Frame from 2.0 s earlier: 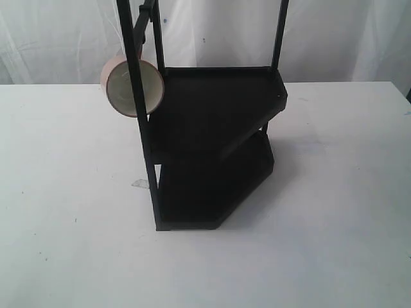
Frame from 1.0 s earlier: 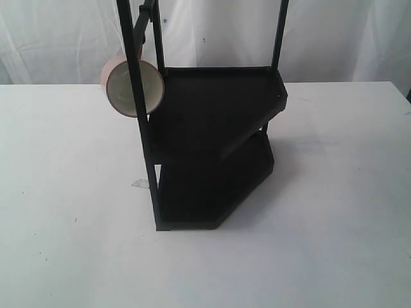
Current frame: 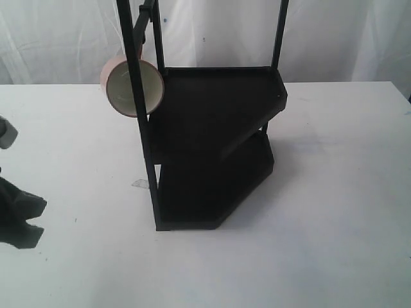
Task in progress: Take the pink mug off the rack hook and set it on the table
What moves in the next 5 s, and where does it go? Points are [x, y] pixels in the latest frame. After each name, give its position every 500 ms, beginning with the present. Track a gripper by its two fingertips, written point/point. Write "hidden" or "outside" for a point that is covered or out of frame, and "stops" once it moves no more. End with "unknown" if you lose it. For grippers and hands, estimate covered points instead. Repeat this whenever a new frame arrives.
pink mug: [132, 86] [132, 86] [132, 86] [132, 86] [132, 86] [130, 85] [127, 82] [114, 75] [95, 73] [101, 88] [94, 81]
robot's left gripper: [35, 207]/[37, 208] [31, 107]/[56, 116] [96, 78]/[125, 101] [96, 62]/[127, 83] [92, 57]/[120, 76] [95, 63]/[121, 81] [98, 63]/[106, 68] [80, 44]/[89, 48] [48, 54]/[57, 58] [59, 68]/[68, 72] [56, 62]/[65, 66]

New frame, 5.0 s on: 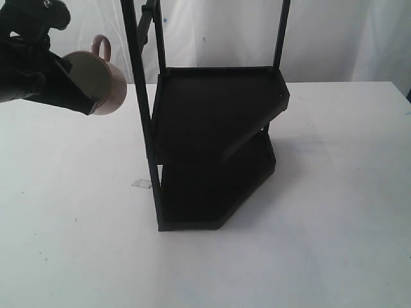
pink mug: [94, 81] [98, 142] [86, 113] [62, 120] [66, 138] [88, 162] [107, 181] stops
robot's left gripper: [56, 62]/[65, 66] [63, 122]/[71, 126] [45, 106]/[53, 107] outside/[6, 93] [57, 140]/[63, 142] [83, 157]/[89, 160] [92, 162]/[97, 165] [93, 162]/[98, 164] [92, 164]/[97, 166] [86, 166]/[104, 173] [23, 97]/[47, 107]

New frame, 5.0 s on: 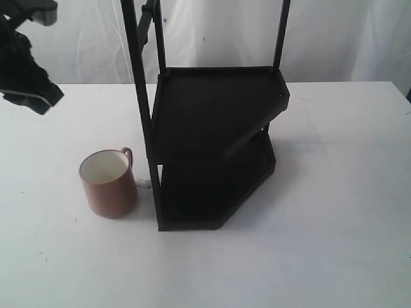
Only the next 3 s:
robot's left gripper: [23, 97]/[47, 107] outside outside outside outside outside outside

